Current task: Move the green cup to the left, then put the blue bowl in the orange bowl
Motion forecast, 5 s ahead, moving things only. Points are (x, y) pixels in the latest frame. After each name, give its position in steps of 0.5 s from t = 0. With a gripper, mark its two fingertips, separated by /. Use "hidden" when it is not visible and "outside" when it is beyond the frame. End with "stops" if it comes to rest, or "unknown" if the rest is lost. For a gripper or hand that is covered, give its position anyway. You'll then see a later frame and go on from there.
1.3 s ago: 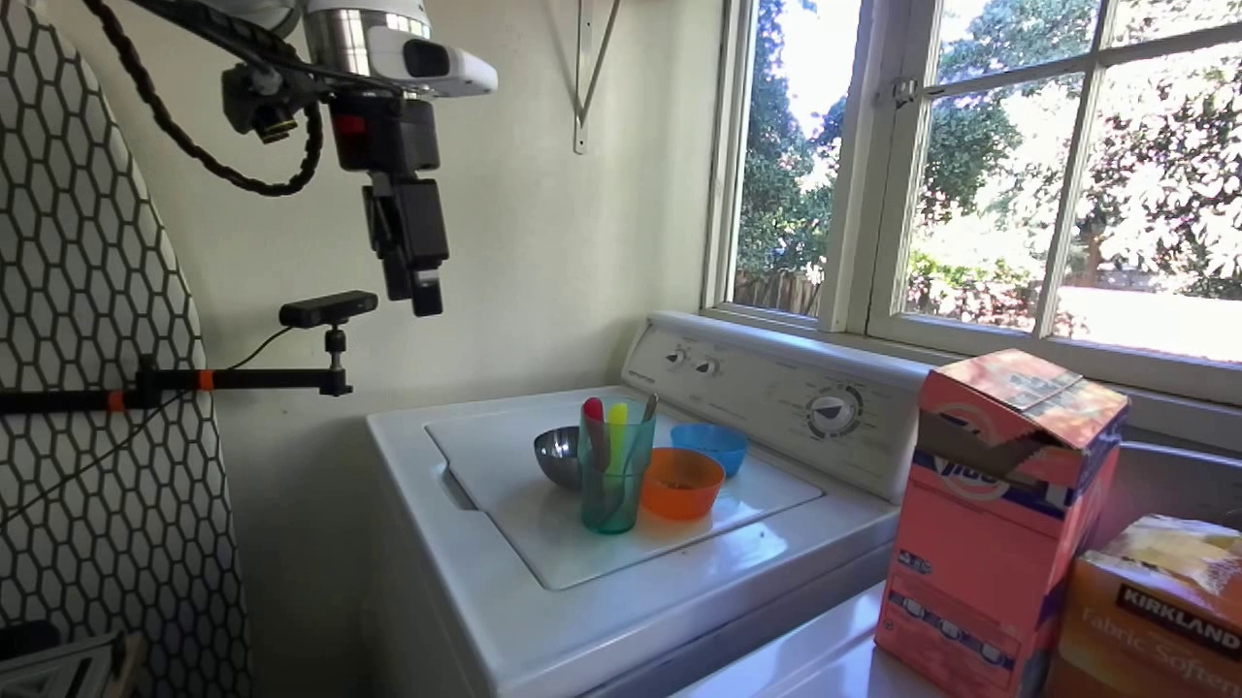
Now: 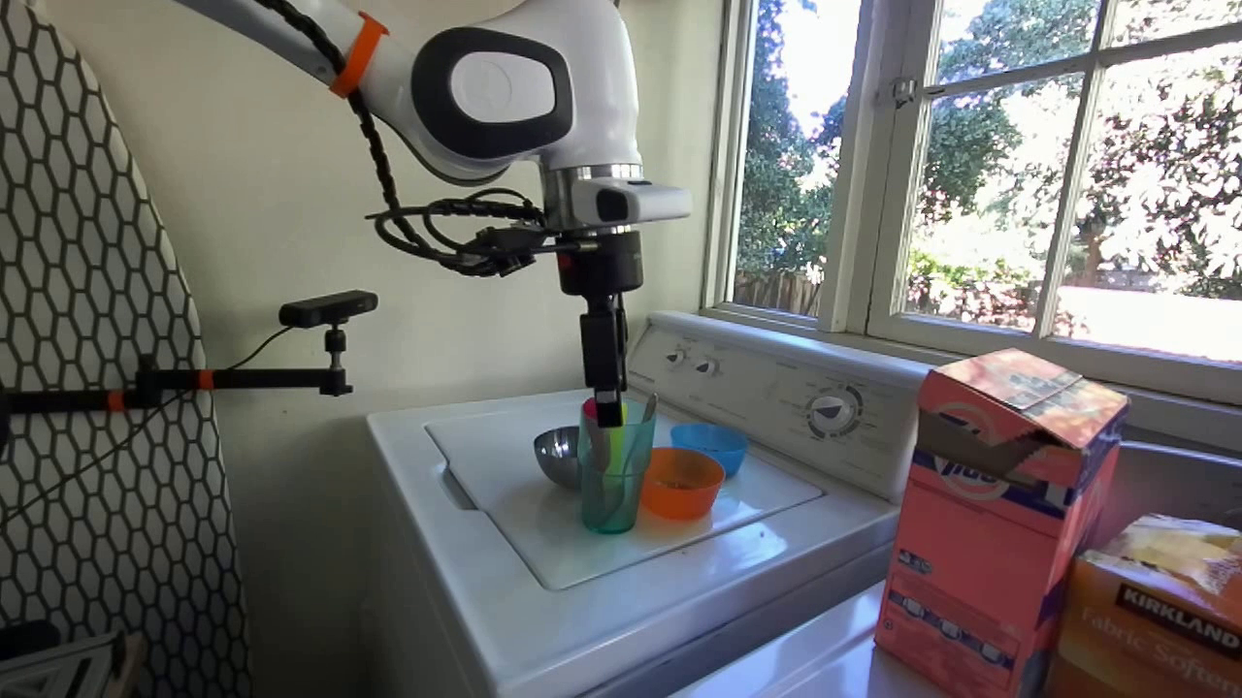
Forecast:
green cup with utensils: (615, 467) (615, 467) (615, 467) (615, 467) (615, 467) (615, 467) (614, 468) (607, 469) (601, 440) (594, 411) (578, 381)
gripper: (611, 424)/(616, 392) (637, 428)/(637, 397) (636, 414)/(617, 384) (639, 415)/(615, 387) (660, 413)/(620, 391) (662, 439)/(616, 409) (652, 463)/(616, 437) (637, 456)/(627, 449) (633, 448)/(625, 443) (627, 393)/(619, 390) (606, 337)/(598, 336)

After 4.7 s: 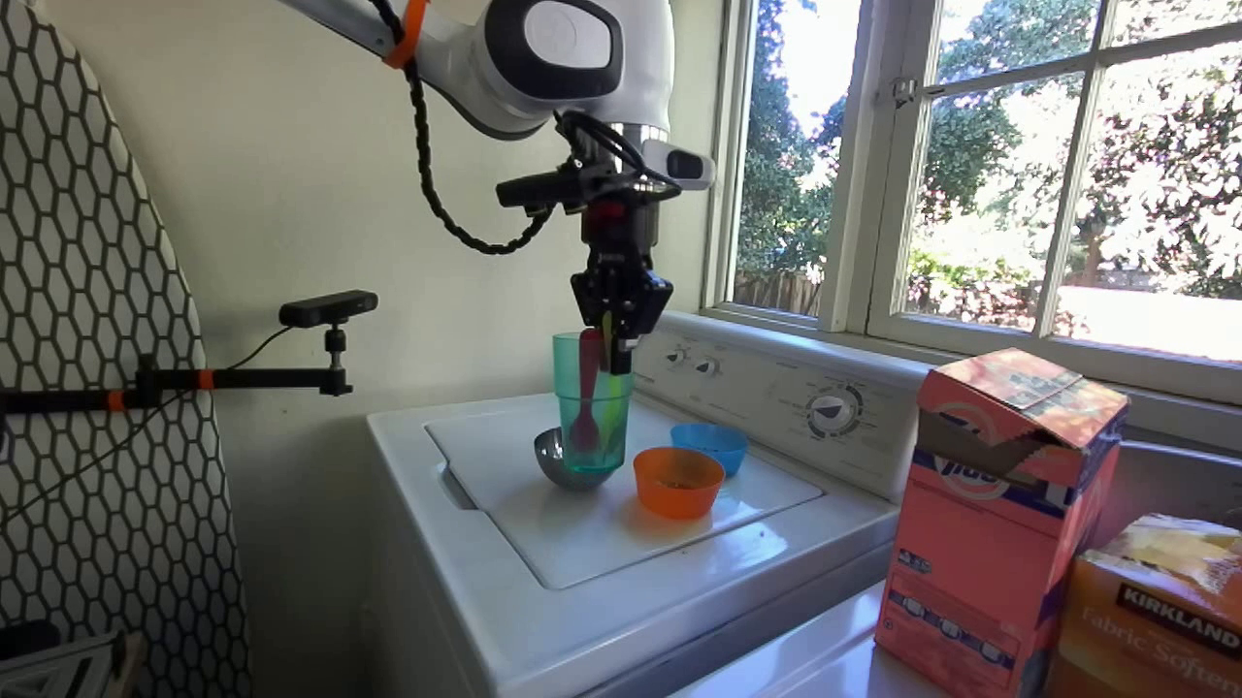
green cup with utensils: (592, 401) (571, 371) (549, 341) (553, 356) (554, 366) (553, 373) (556, 384) stops
gripper: (619, 373)/(610, 370) (593, 327)/(585, 325) (573, 320)/(565, 317) (579, 330)/(571, 328) (579, 353)/(572, 350) (574, 362)/(567, 360) (579, 364)/(572, 363) (592, 359)/(566, 353) (593, 319)/(548, 308) (627, 261)/(582, 256) (609, 268)/(566, 262)

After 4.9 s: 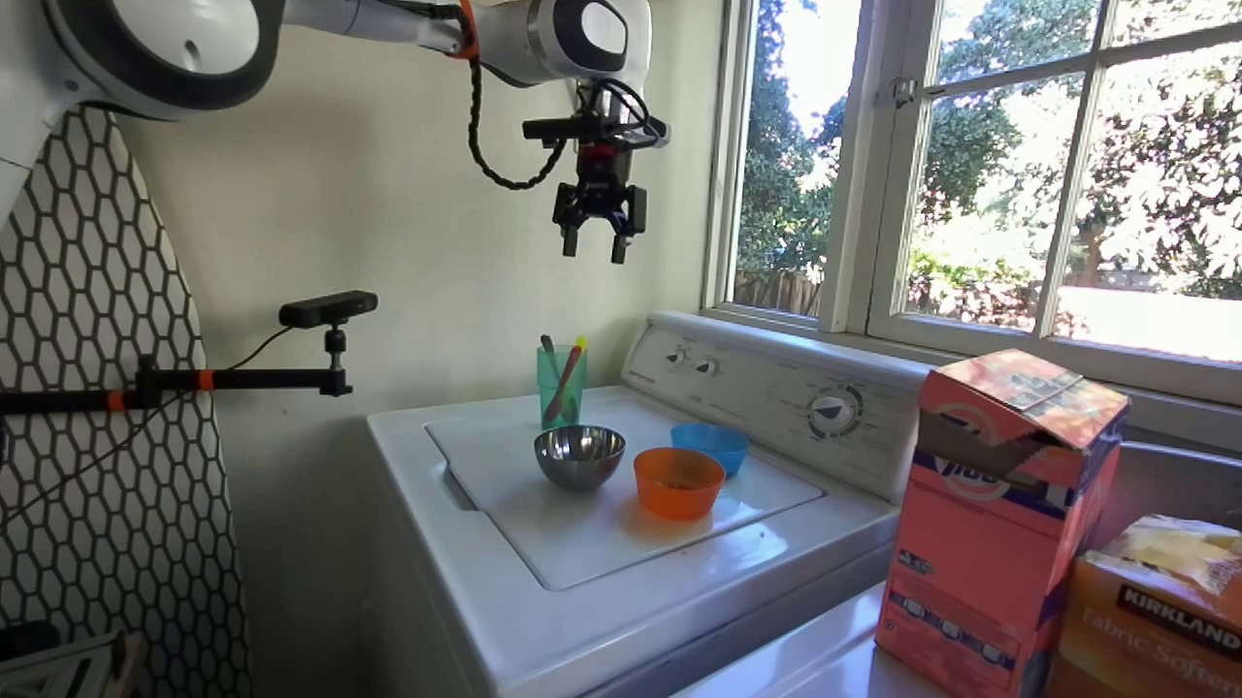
gripper: (615, 263)/(570, 257) (606, 271)/(563, 265) (632, 314)/(586, 306) (634, 372)/(574, 347) (649, 414)/(585, 391) (663, 407)/(600, 392) (695, 414)/(634, 408) (706, 423)/(648, 422) (697, 427)/(654, 425) (682, 436)/(671, 436) (678, 435)/(676, 435)

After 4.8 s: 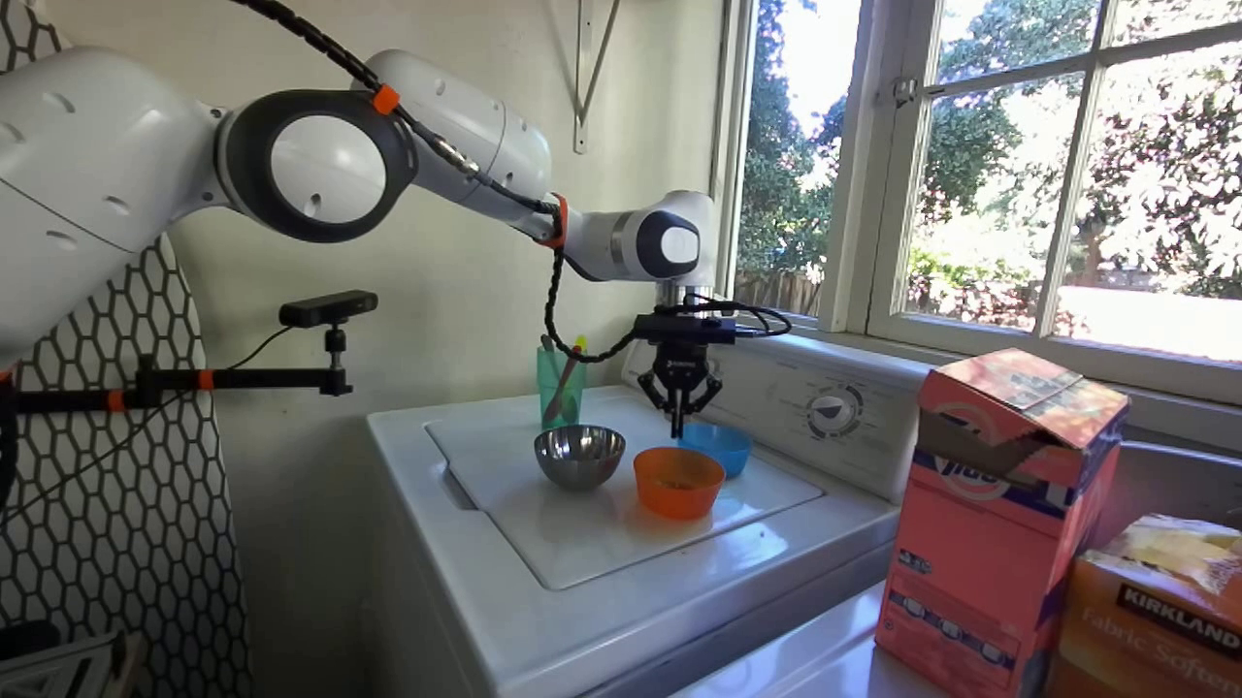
blue bowl: (712, 450) (706, 433) (699, 417) (694, 411) (674, 410) (658, 418) (669, 432) (681, 440) (681, 435) (684, 443) (682, 459)
gripper: (678, 437)/(676, 437) (674, 419)/(671, 419) (662, 402)/(661, 402) (664, 395)/(662, 395) (640, 388)/(638, 388) (621, 406)/(619, 407) (632, 409)/(630, 409) (655, 430)/(653, 430) (649, 419)/(647, 419) (653, 424)/(651, 424) (648, 439)/(646, 439)

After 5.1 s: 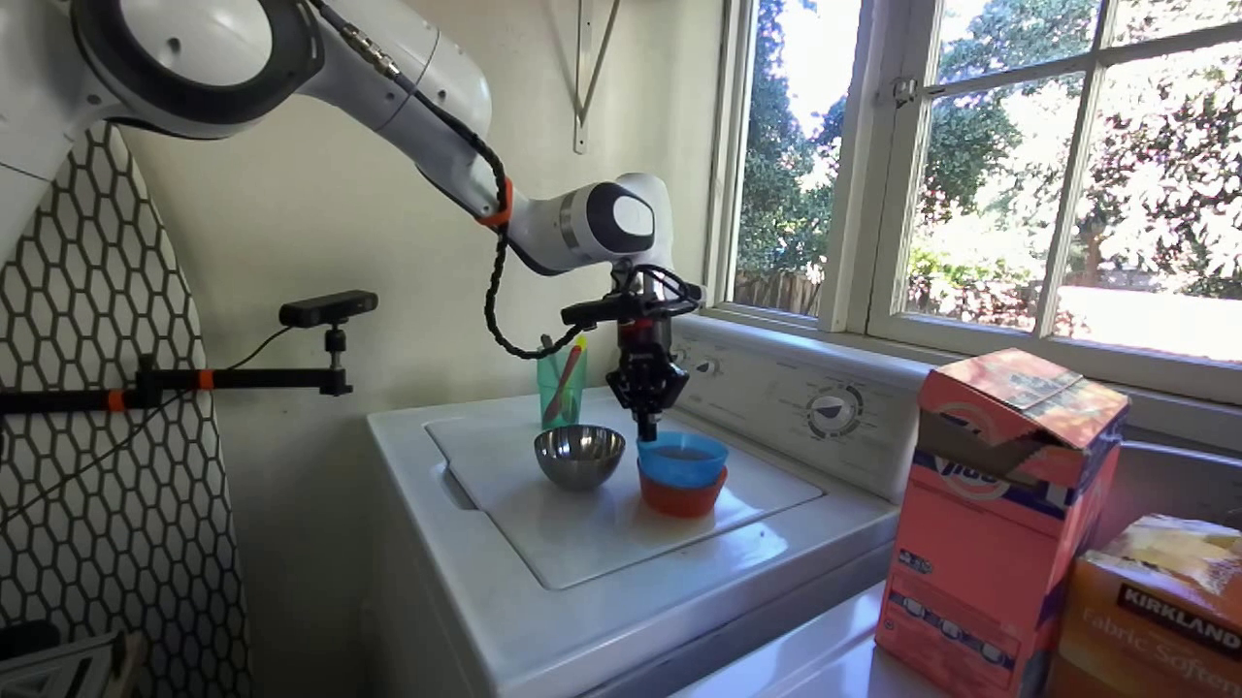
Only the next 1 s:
gripper: (649, 440)/(647, 440) (662, 432)/(639, 431) (674, 408)/(622, 409)

